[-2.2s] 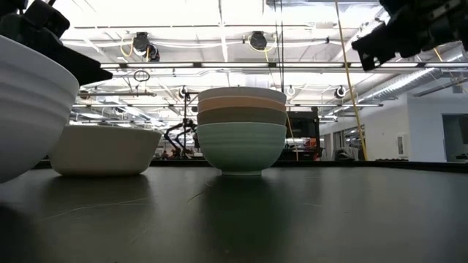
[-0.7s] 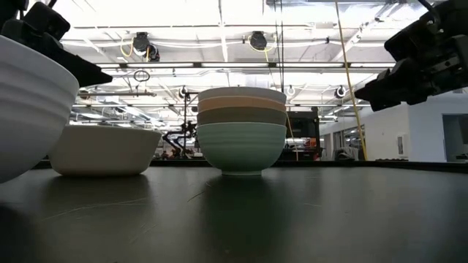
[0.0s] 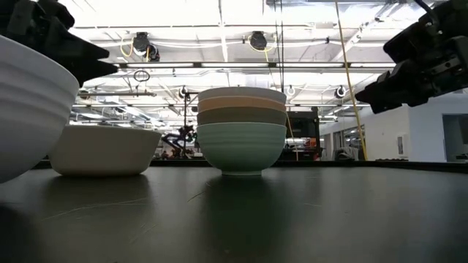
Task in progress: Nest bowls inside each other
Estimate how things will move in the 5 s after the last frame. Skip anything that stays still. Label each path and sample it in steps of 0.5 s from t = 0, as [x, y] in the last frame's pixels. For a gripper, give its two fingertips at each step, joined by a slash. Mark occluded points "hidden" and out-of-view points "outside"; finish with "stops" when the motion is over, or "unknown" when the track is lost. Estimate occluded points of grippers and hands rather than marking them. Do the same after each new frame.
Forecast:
shallow beige bowl: [103, 150] [103, 150] [103, 150] [103, 150] [103, 150] [103, 150] [118, 149] [144, 148] [139, 136] [133, 121] [136, 102]
left gripper: [109, 53]/[118, 69] [119, 46]/[131, 71] [133, 89]/[139, 108] [133, 124]/[134, 123] [129, 131]/[129, 133] [121, 142]/[126, 140] [124, 148]/[129, 143] [139, 146]/[141, 143] [140, 129]/[141, 127] [135, 106]/[133, 106] [133, 84]/[131, 85]
right gripper: [355, 95]/[355, 98] [355, 101]/[356, 103] [356, 104]/[356, 106] [356, 107]/[357, 109] [356, 107]/[357, 109] [356, 107]/[357, 109] [357, 106]/[357, 108] [358, 105]/[358, 107] [362, 104]/[363, 106] [365, 101]/[366, 104] [364, 101]/[365, 104]

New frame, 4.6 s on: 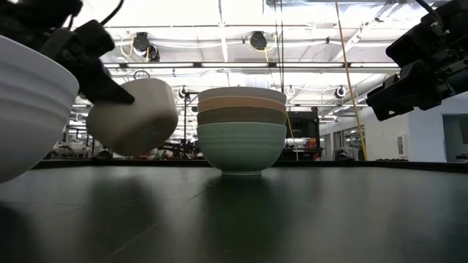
shallow beige bowl: [132, 118] [137, 98] [142, 79] [162, 52] [198, 44] [231, 61] [238, 75] [229, 79] [219, 83] [221, 80] [222, 76]
green ribbed bowl: [241, 148] [241, 148] [241, 148] [241, 148] [241, 148] [241, 148] [239, 148] [229, 148] [219, 148] stops
brown bowl: [241, 132] [241, 132] [241, 132] [241, 132] [241, 132] [241, 133] [239, 134] [229, 133] [219, 133] stops
orange bowl: [242, 121] [242, 121] [242, 121] [242, 121] [242, 121] [242, 122] [239, 123] [229, 123] [219, 123] stops
light grey bowl: [242, 112] [242, 112] [242, 112] [242, 112] [242, 111] [242, 110] [239, 110] [230, 110] [220, 110] stops
left gripper: [134, 101]/[132, 102] [133, 79]/[131, 81] [132, 58]/[130, 61] [153, 28]/[150, 32] [195, 22]/[192, 26] [236, 51]/[233, 52] [243, 71]/[240, 71] [232, 77]/[230, 76] [221, 83]/[220, 82] [226, 71]/[223, 72] [230, 59]/[225, 62]

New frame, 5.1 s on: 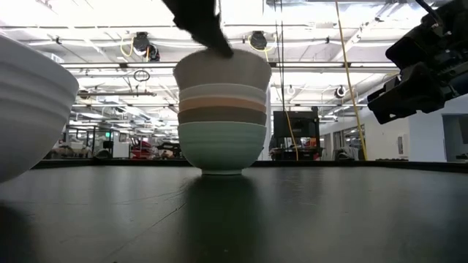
left gripper: [231, 56]/[226, 60] [195, 60]/[192, 66] [158, 63]/[158, 73] [126, 69]/[127, 79] [119, 90]/[119, 89] [120, 102]/[120, 99] [117, 122]/[118, 120] [118, 125]/[118, 123] [120, 121]/[121, 118] stops
right gripper: [368, 105]/[368, 99] [366, 103]/[366, 99] [363, 101]/[363, 99] [361, 98]/[361, 99] [359, 97]/[360, 99] [355, 99]/[355, 101] [352, 99]/[352, 101] [348, 101]/[349, 103] [349, 90]/[349, 94] [362, 45]/[354, 61] [370, 13]/[339, 31]

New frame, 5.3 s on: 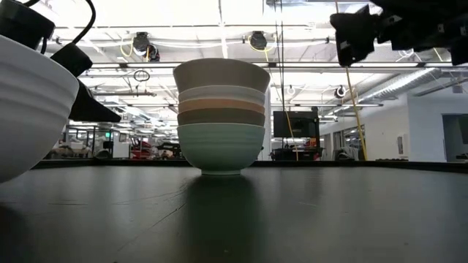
left gripper: [120, 121]/[121, 118] [120, 121]/[121, 118] [120, 120]/[121, 117] [120, 119]/[122, 115] [108, 118]/[118, 113] [70, 109]/[96, 107] [21, 86]/[56, 94] [5, 65]/[36, 78] [0, 51]/[19, 67] [0, 77]/[0, 89] [0, 97]/[0, 103]
right gripper: [366, 0]/[330, 19] [354, 19]/[323, 38] [354, 33]/[327, 52] [360, 54]/[338, 70] [364, 67]/[345, 81] [364, 68]/[346, 83] [365, 70]/[346, 85] [365, 70]/[347, 85] [367, 69]/[348, 85] [372, 67]/[351, 84] [372, 67]/[351, 84]

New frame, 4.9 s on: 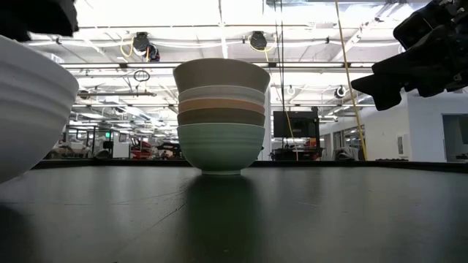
white ribbed bowl: [7, 111] [7, 111] [4, 110] [13, 74] [36, 52] [48, 44] [58, 36] [81, 26] [130, 4] [179, 7] [219, 20]
left gripper: [0, 95]/[0, 102] [0, 107]/[0, 108] [0, 107]/[0, 107] [17, 84]/[20, 85] [39, 64]/[42, 67] [43, 50]/[45, 53] [50, 38]/[52, 42] [72, 26]/[74, 29] [124, 4]/[125, 5] [174, 7]/[175, 9] [217, 22]/[217, 25]
right gripper: [372, 67]/[351, 84] [372, 67]/[351, 84] [372, 67]/[351, 84] [372, 67]/[351, 84] [375, 67]/[353, 84] [376, 67]/[354, 83] [376, 66]/[354, 83] [376, 66]/[353, 83] [376, 66]/[353, 83] [377, 70]/[354, 86] [377, 75]/[355, 90]

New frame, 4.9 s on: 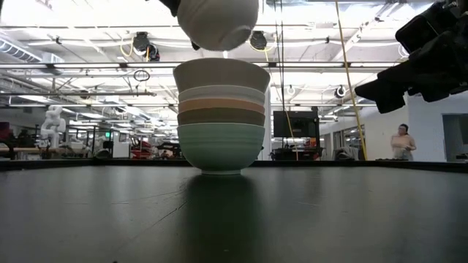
white ribbed bowl: [218, 13] [222, 36] [221, 41] [222, 52] [224, 74] stops
left gripper: [215, 15]/[215, 18] [222, 42]/[222, 45] [221, 48]/[221, 51] [223, 58]/[223, 61] [230, 79]/[227, 82] [230, 75]/[227, 80] [232, 60]/[229, 65] [226, 32]/[223, 31] [189, 14]/[185, 14] [159, 36]/[160, 44] [134, 66]/[140, 83]

